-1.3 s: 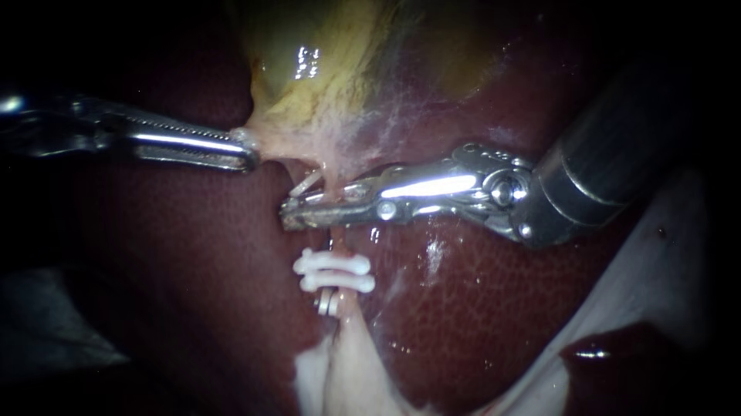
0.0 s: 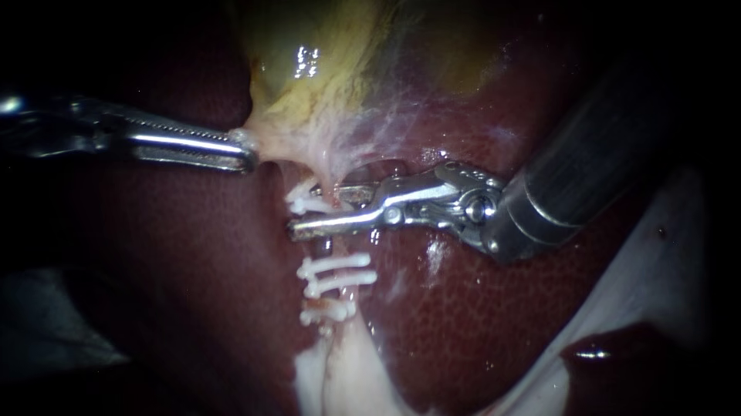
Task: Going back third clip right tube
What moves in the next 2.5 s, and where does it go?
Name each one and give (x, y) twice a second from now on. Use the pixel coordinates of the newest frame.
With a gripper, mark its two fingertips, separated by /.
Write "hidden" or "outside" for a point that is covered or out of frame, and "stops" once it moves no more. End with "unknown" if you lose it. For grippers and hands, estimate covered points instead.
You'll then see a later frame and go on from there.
white surgical clip: (318, 206) (325, 211) (330, 214) (328, 214) (333, 214) (351, 217)
left gripper: (254, 141)/(251, 162) (253, 142)/(250, 163) (250, 141)/(248, 162) (249, 140)/(246, 161) (257, 141)/(255, 162) (285, 146)/(282, 165)
right gripper: (311, 191)/(289, 230) (317, 201)/(305, 243) (351, 205)/(346, 257) (407, 195)/(408, 260) (447, 193)/(451, 266) (453, 196)/(459, 269)

